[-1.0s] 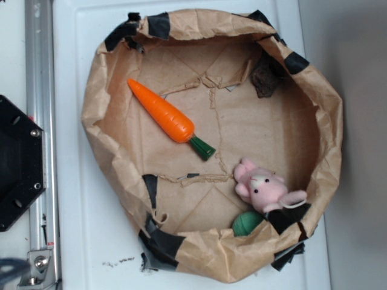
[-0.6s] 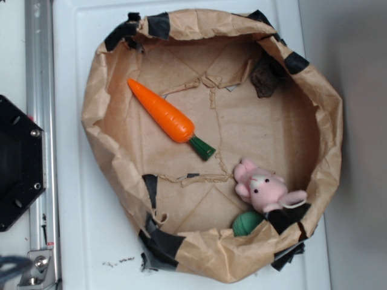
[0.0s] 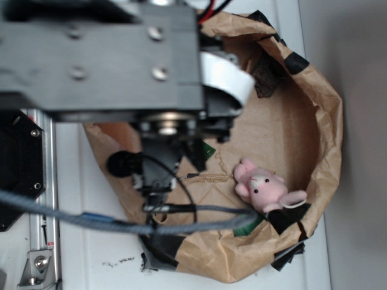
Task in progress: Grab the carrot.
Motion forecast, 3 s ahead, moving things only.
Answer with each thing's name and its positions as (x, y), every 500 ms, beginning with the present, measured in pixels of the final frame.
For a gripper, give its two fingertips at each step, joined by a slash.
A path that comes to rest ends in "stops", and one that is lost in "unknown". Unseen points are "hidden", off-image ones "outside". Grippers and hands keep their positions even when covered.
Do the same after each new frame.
black robot gripper: (160, 169)/(164, 66) (177, 151)/(195, 84) (163, 145)/(197, 97) (164, 140)/(194, 99) (164, 139)/(193, 100) (168, 134)/(190, 105) (170, 130)/(185, 109)

